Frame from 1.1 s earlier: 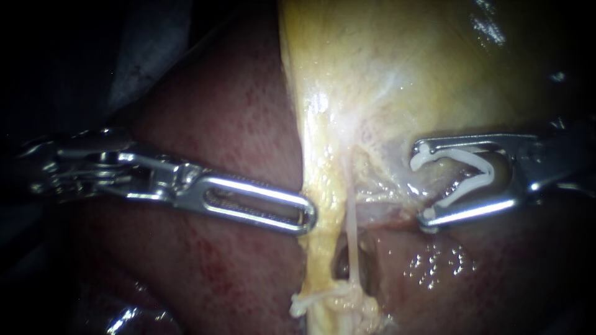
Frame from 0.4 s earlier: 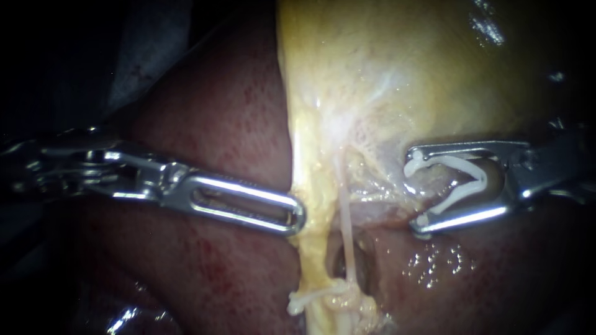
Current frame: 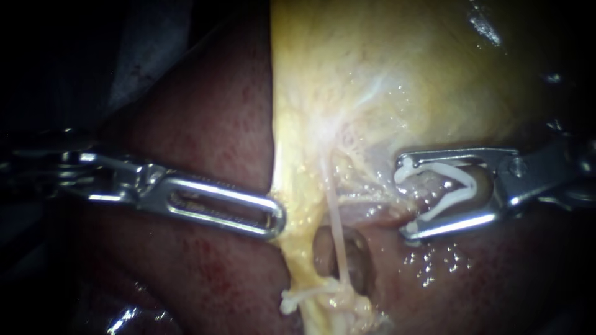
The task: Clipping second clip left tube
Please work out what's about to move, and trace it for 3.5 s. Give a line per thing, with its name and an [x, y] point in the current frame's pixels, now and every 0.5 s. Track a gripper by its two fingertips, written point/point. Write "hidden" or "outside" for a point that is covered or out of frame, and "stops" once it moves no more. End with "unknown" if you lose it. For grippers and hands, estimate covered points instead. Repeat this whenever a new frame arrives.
white surgical clip: [436, 195] [401, 214] [359, 257] [335, 267] [311, 276] [295, 282] [290, 285] [287, 290]
left gripper: [283, 219]/[279, 224] [277, 216]/[274, 221] stops
right gripper: [398, 160]/[404, 236] [363, 181]/[369, 257] [326, 229]/[329, 299] [302, 240]/[305, 306] [278, 250]/[281, 313] [262, 259]/[265, 316] [258, 272]/[260, 308] [254, 284]/[256, 299]

